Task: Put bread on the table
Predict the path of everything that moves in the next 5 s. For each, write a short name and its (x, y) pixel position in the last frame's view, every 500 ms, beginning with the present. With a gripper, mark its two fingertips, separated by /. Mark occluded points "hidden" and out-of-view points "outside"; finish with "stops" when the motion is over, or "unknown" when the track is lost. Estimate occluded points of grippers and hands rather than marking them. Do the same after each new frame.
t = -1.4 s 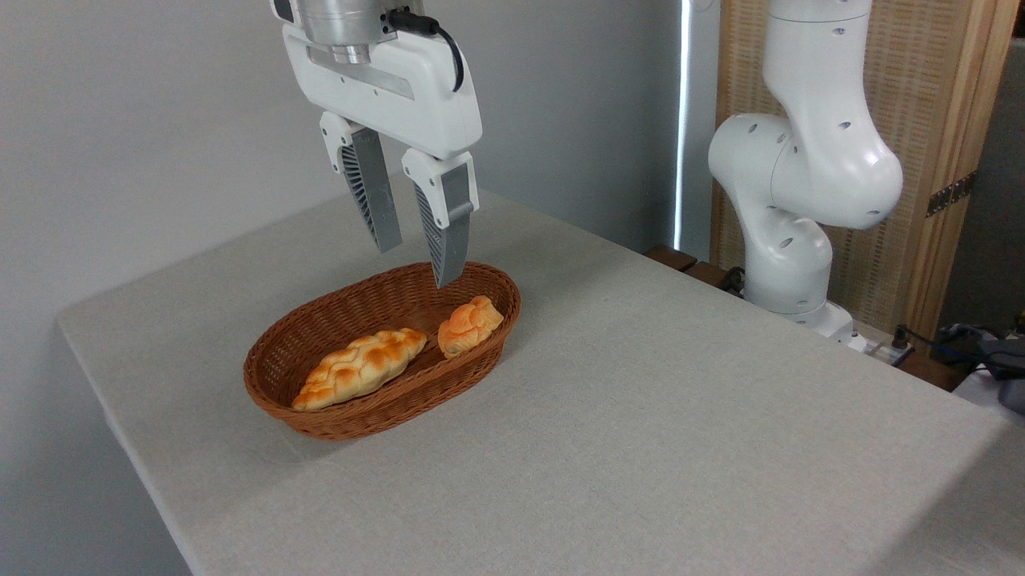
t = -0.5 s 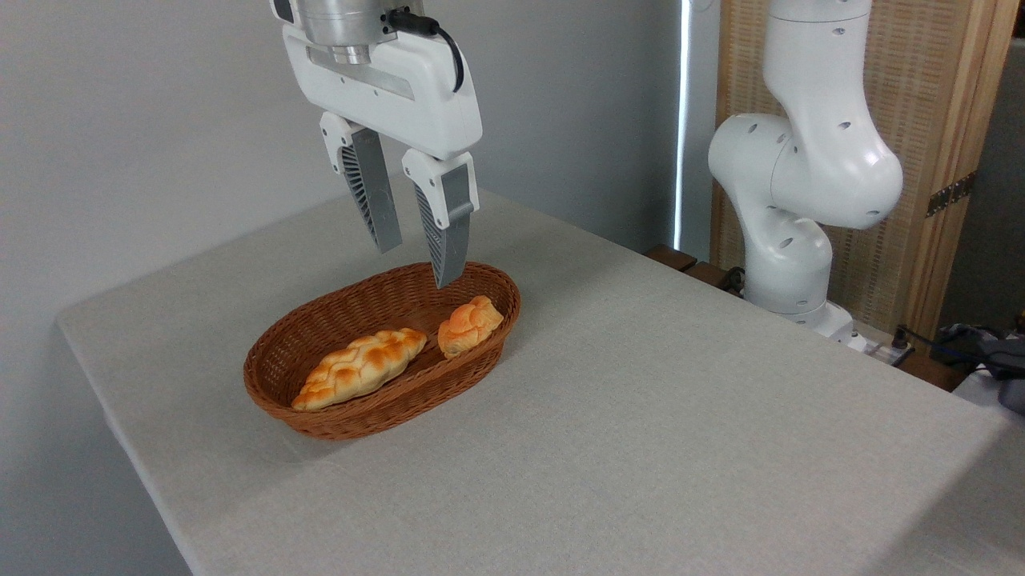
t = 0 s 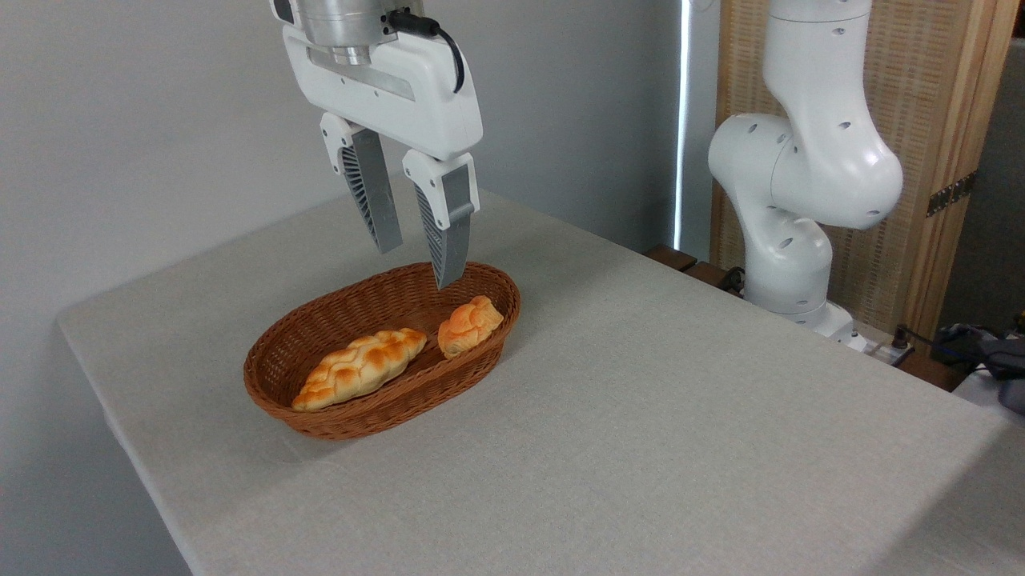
robot gripper: (388, 250)/(445, 285) (393, 250)/(451, 285) (398, 251)/(457, 286) (401, 251)/(460, 286) (399, 250)/(453, 283) (443, 243)/(456, 287) (485, 238)/(463, 290) (492, 262)/(455, 310) (492, 280)/(450, 325) (493, 286)/(451, 331) (494, 291)/(451, 336)

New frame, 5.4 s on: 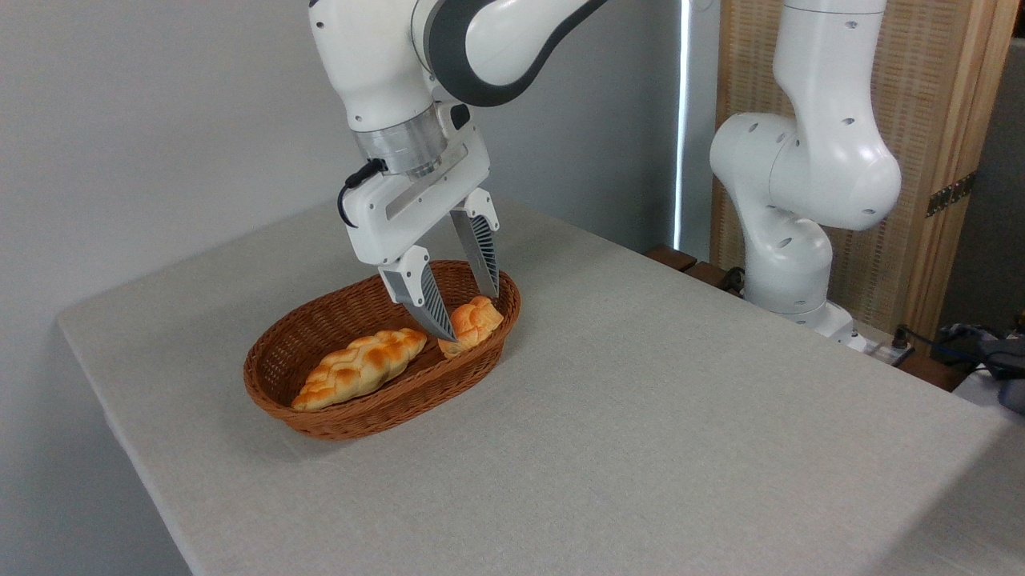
round knotted bread roll: (469, 328) (470, 328) (471, 328) (471, 328) (469, 331) (471, 317) (463, 302) (455, 389) (413, 479) (379, 550) (379, 548)
robot gripper: (495, 296)/(452, 341) (497, 301)/(455, 345) (500, 306)/(458, 349) (498, 307)/(458, 349) (489, 314)/(468, 338) (489, 296)/(469, 318) (479, 275)/(460, 301) (471, 354)/(458, 387) (427, 451)/(417, 486) (392, 529)/(384, 566) (389, 527)/(380, 571)

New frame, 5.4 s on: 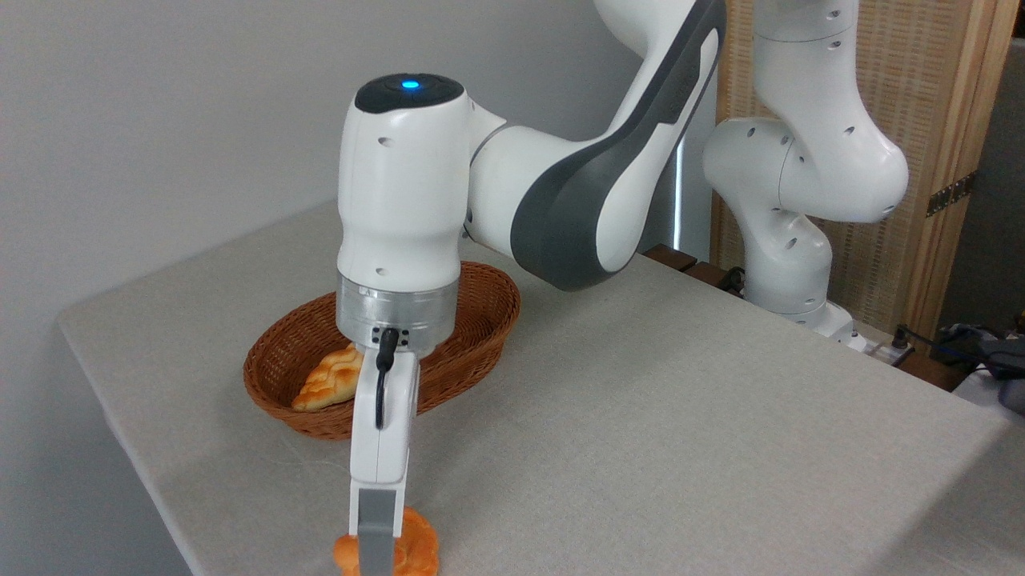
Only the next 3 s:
robot gripper: (391, 512)/(375, 574) (372, 398)/(400, 456) (412, 288)/(460, 330) (396, 252)/(451, 292) (389, 240)/(445, 281) (393, 250)/(448, 289) (397, 254)/(453, 291)

